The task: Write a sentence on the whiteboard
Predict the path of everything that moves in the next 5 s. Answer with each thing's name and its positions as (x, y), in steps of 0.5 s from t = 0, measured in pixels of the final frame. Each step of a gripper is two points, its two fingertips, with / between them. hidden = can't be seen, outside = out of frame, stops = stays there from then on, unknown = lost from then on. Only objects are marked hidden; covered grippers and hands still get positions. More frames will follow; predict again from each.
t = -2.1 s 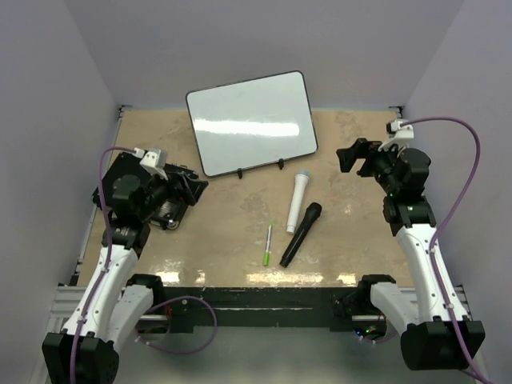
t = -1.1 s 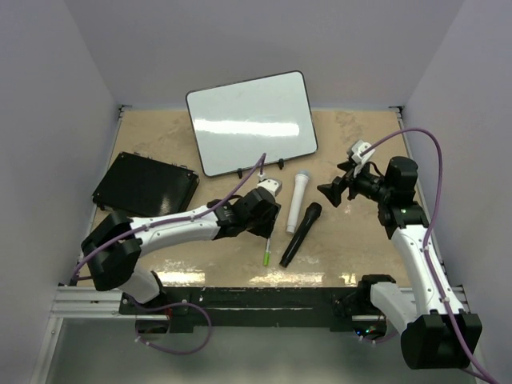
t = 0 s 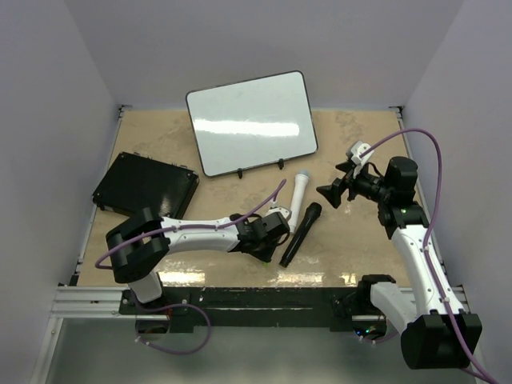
green marker cap: (266, 259) hidden hidden hidden hidden hidden hidden (279, 215) hidden hidden hidden
robot's left gripper: (263, 254)/(269, 257) (267, 257)/(267, 257) (254, 238)/(254, 238) (270, 216)/(270, 216) (276, 214)/(276, 214) (277, 213)/(277, 213) (265, 202)/(277, 218) (262, 209)/(271, 230) (281, 211)/(285, 225) (283, 216)/(285, 222) (288, 218)/(288, 218)
robot's right gripper: (318, 187)/(337, 166) (317, 188)/(336, 166) (313, 193)/(328, 170) (300, 198)/(308, 184) (289, 205)/(295, 195) (290, 202)/(291, 200) (291, 198)/(292, 196) (294, 204)/(294, 202) (293, 208)/(293, 205) (293, 208)/(293, 206) (292, 214)/(292, 200)

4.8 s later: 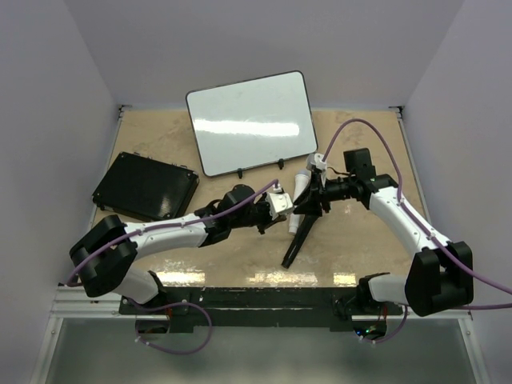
white marker pen: (294, 209) (294, 208) (296, 210) (296, 208) (296, 208) (296, 207) (296, 207) (296, 207) (297, 207) (311, 190) (313, 188)
robot's left gripper: (285, 217)/(285, 217) (292, 217)/(292, 217) (292, 219)/(292, 220) (292, 218)/(292, 218) (294, 214)/(294, 214) (291, 212)/(292, 212) (292, 213)/(292, 213) (292, 214)/(293, 214) (293, 215)/(294, 216) (281, 233)/(281, 234) (247, 210)/(247, 211)
robot's right gripper: (293, 211)/(293, 203) (289, 209)/(290, 196) (294, 202)/(294, 191) (292, 203)/(292, 197) (290, 203)/(290, 200) (290, 206)/(290, 200) (289, 206)/(289, 202) (289, 206)/(289, 203) (291, 205)/(291, 202) (302, 191)/(302, 188) (303, 185)/(304, 183)

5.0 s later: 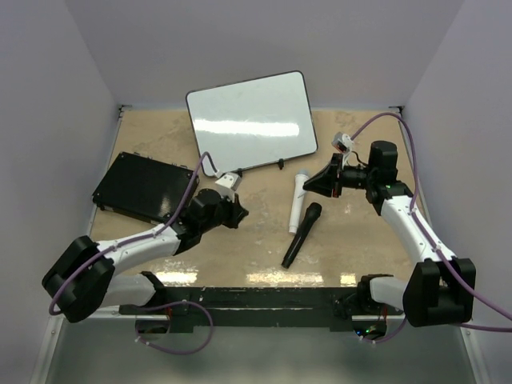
black-framed whiteboard: (253, 122) (253, 122) (253, 122) (253, 122) (253, 122) (253, 122) (255, 121) (257, 112) (263, 107) (291, 165) (304, 201)
white marker pen: (313, 188) (313, 189) (313, 189) (313, 190) (313, 190) (313, 191) (313, 191) (313, 191) (317, 187) (329, 182) (333, 189)
robot's left gripper: (246, 212)/(246, 212) (253, 211)/(255, 212) (246, 203)/(263, 209) (173, 128)/(191, 126) (187, 134)/(198, 135) (207, 129)/(210, 130) (212, 126)/(212, 126) (216, 110)/(216, 110) (221, 105)/(221, 105) (250, 155)/(250, 155) (266, 200)/(267, 200)
robot's right gripper: (304, 185)/(304, 183) (304, 186)/(305, 184) (304, 188)/(305, 186) (304, 188)/(305, 186) (304, 190)/(305, 187) (303, 191)/(304, 189) (303, 190)/(304, 188) (304, 190)/(305, 188) (307, 188)/(307, 185) (321, 176)/(322, 172) (323, 190)/(324, 186)

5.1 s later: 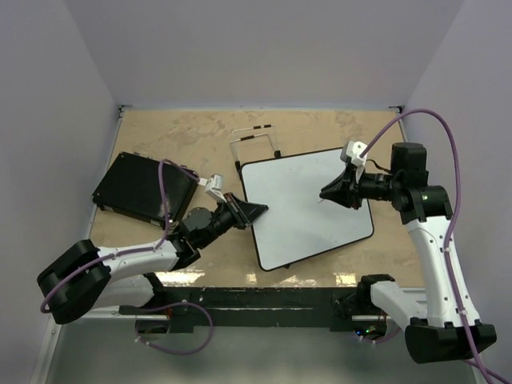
black-framed whiteboard: (306, 208) (314, 211) (317, 215) (322, 217) (324, 218) stops
white marker pen: (333, 193) (314, 187) (308, 184) (308, 190) (311, 192) (313, 193) (313, 195) stops
robot's left gripper: (266, 206)/(266, 206) (274, 212)/(274, 212) (277, 216)/(277, 216) (286, 219)/(286, 219) (288, 223)/(288, 223) stops
robot's right gripper: (321, 193)/(322, 189) (303, 187)/(304, 183) (297, 184)/(298, 180) (295, 187)/(296, 183) (299, 195)/(300, 191) (302, 193)/(302, 189) (301, 197)/(302, 193) stops

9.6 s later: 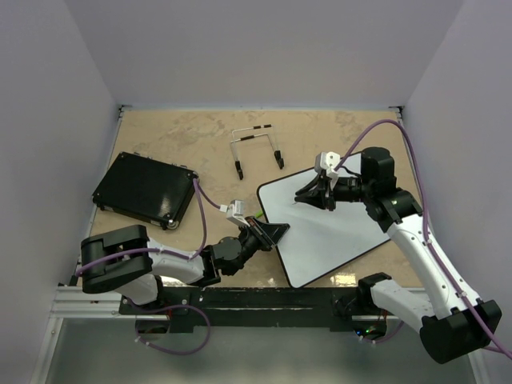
robot's right gripper: (296, 196)/(296, 193) (296, 196)/(296, 192) (296, 195)/(296, 192) (296, 195)/(296, 192) (296, 196)/(296, 192) (295, 197)/(295, 193) (292, 202)/(292, 198) (291, 199)/(292, 195) (290, 198)/(291, 194) (289, 200)/(290, 196) (287, 201)/(287, 197)

